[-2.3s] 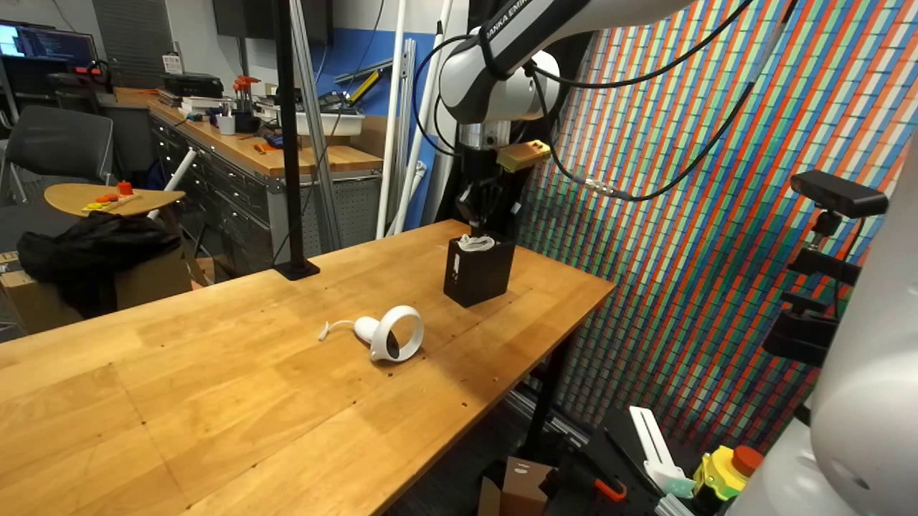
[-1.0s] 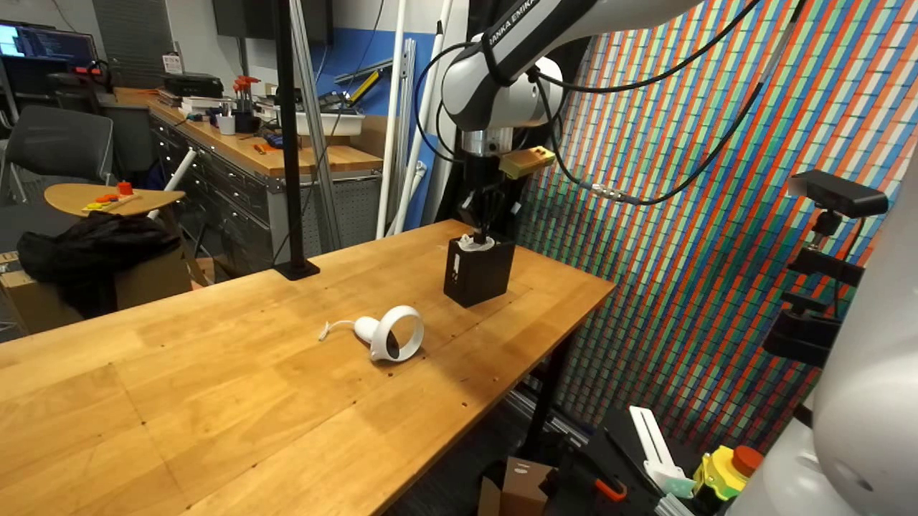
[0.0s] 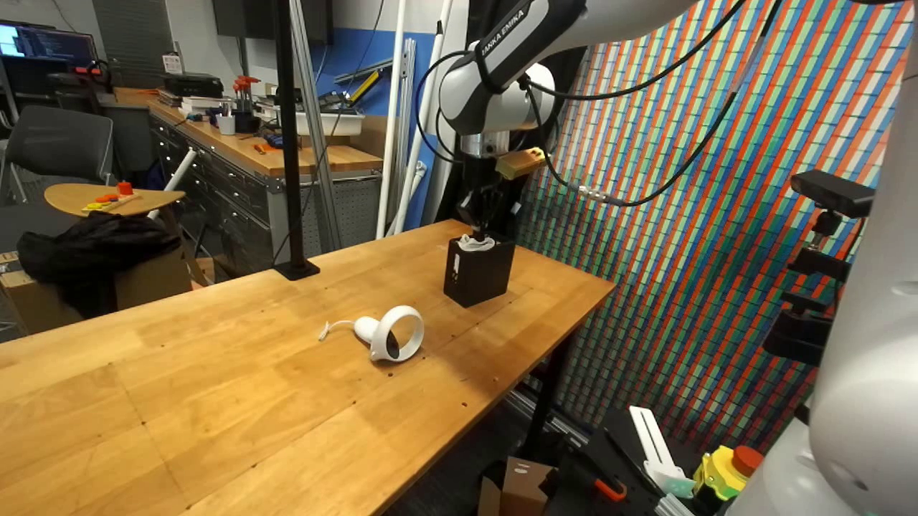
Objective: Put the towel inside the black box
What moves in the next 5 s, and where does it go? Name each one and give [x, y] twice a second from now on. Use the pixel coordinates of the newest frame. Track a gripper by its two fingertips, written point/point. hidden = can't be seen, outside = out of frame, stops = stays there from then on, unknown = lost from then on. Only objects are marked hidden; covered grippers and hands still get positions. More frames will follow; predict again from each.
gripper: [480, 238]/[480, 238] [481, 240]/[481, 241] [483, 239]/[482, 239] [484, 242]/[484, 242] [489, 255]/[488, 255] [491, 270]/[491, 270] [487, 271]/[487, 271] [483, 253]/[483, 253] [480, 238]/[480, 239] [474, 248]/[474, 248] [474, 255]/[473, 255]

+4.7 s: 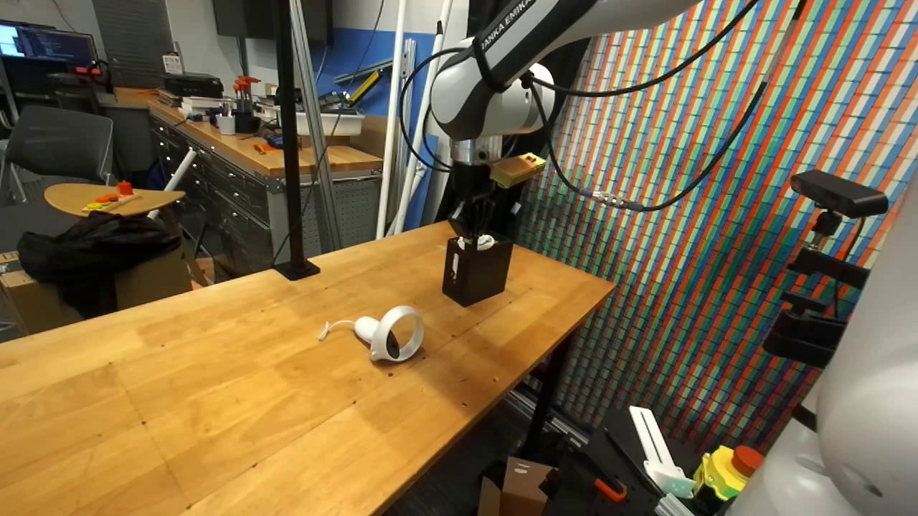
gripper: [472, 251]/[472, 251] [475, 254]/[474, 255] [478, 250]/[478, 250] [473, 245]/[473, 246] [473, 245]/[473, 245] [476, 243]/[476, 244] [482, 242]/[481, 242] [486, 240]/[486, 240] [485, 244]/[484, 244] [473, 255]/[473, 255] [476, 270]/[475, 270]

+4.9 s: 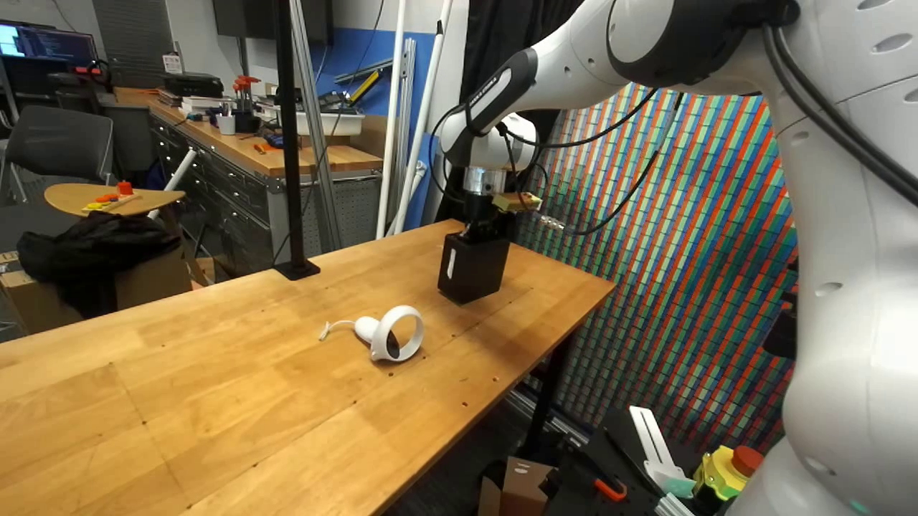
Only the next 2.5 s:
gripper: [475, 269]/[475, 270] [475, 274]/[475, 274] [473, 266]/[473, 267] [480, 236]/[480, 236] [493, 221]/[492, 221] [498, 221]/[492, 223]

